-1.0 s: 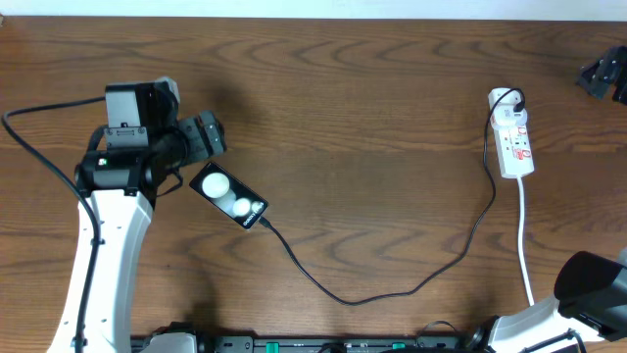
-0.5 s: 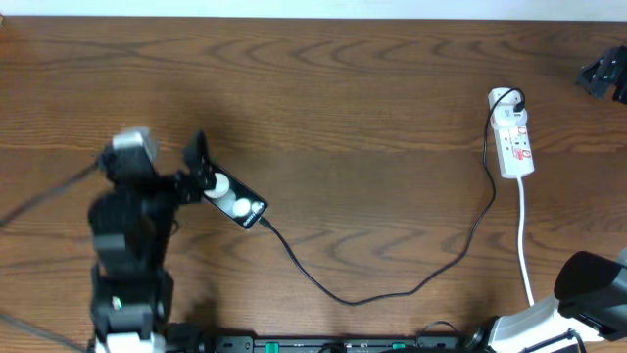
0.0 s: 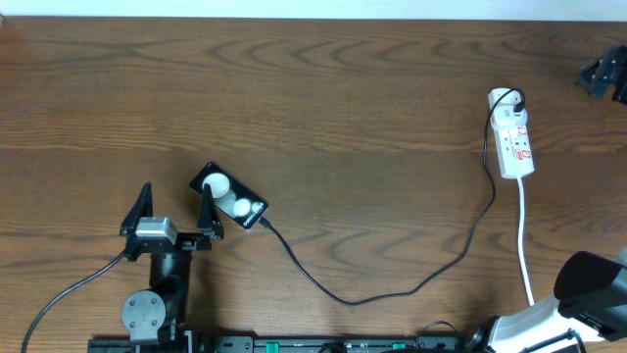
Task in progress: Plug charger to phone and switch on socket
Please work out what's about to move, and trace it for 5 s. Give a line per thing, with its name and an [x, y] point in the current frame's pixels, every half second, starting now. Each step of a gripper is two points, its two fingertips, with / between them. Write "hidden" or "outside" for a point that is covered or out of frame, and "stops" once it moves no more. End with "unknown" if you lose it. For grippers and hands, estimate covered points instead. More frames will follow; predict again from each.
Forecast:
robot's left gripper: [151, 183]/[206, 185] [158, 201]/[208, 199] stops
robot's right gripper: [583, 73]/outside [583, 73]/outside [583, 73]/outside [583, 73]/outside [583, 73]/outside [571, 46]/outside [461, 98]/[523, 77] [442, 187]/[499, 171] [443, 205]/[497, 194] stops

